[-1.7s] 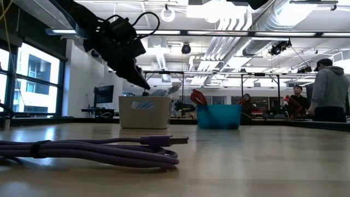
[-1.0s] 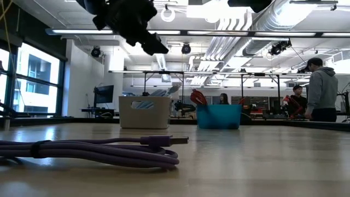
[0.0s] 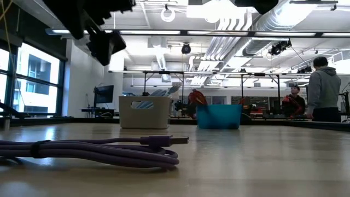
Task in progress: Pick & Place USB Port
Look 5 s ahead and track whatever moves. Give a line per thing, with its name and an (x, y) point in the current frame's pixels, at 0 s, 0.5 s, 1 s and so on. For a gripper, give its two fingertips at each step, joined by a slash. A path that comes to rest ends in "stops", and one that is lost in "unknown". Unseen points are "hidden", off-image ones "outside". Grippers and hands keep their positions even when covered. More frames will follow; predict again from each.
purple USB cable: (82, 152) (82, 152) (82, 152) (82, 152) (82, 152) (82, 152) (96, 132) (121, 98) (145, 65) (151, 14) (144, 1)
robot's left gripper: (105, 64)/(80, 40) (82, 101)/(41, 89) (70, 120)/(3, 99) (72, 118)/(0, 103) (78, 118)/(16, 105) (60, 129)/outside (61, 159)/outside (56, 160)/(39, 162) (89, 124)/(88, 124) outside outside
robot's right gripper: outside/(238, 5) outside/(238, 4) outside outside outside outside outside outside outside outside outside

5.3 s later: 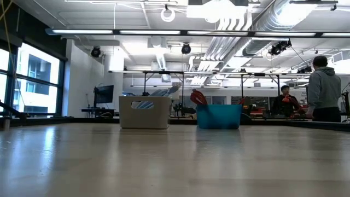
purple USB cable: hidden hidden (179, 4) (193, 11) (207, 19) (215, 35) (214, 66) (208, 78) (202, 90) (196, 103) (196, 103)
robot's right gripper: outside outside outside outside outside (215, 21)/(216, 21) (214, 55)/(214, 55) (211, 71)/(213, 72) (204, 57)/(207, 62) outside outside

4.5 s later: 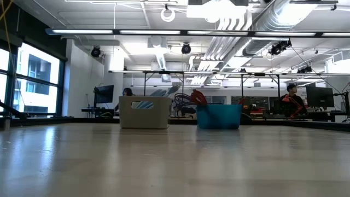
robot's left gripper: outside outside outside outside (68, 3)/(66, 4) (68, 9)/(66, 10) (68, 9)/(66, 10) (68, 9)/(66, 10) (71, 16)/(69, 17) (77, 27)/(76, 27) (76, 30)/(73, 31)
robot's right gripper: outside outside outside outside (274, 15)/(263, 24) (273, 34)/(262, 42) (274, 44)/(263, 51) (270, 56)/(261, 62) (273, 63)/(264, 68) stops

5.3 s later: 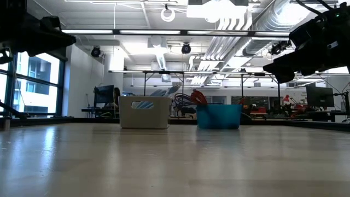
robot's left gripper: (74, 41)/(72, 42) (76, 38)/(74, 39) (82, 45)/(81, 46) (82, 38)/(80, 39) (80, 38)/(80, 38) (81, 40)/(80, 41) stops
robot's right gripper: (273, 64)/(264, 69) (273, 64)/(264, 69) (273, 64)/(264, 69) (273, 64)/(264, 69) (273, 64)/(264, 69) (273, 64)/(264, 69) (269, 57)/(261, 62) (269, 66)/(261, 71) (266, 72)/(266, 72) (266, 73)/(266, 73) (268, 79)/(268, 79)

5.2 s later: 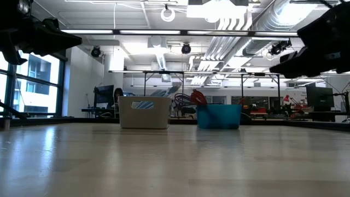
robot's left gripper: (80, 42)/(80, 43) (80, 42)/(80, 43) (80, 42)/(80, 43) (80, 42)/(80, 43) (80, 42)/(80, 43) (87, 47)/(86, 47) (91, 53)/(91, 53) stops
robot's right gripper: (271, 73)/(271, 73) (274, 50)/(274, 50) stops

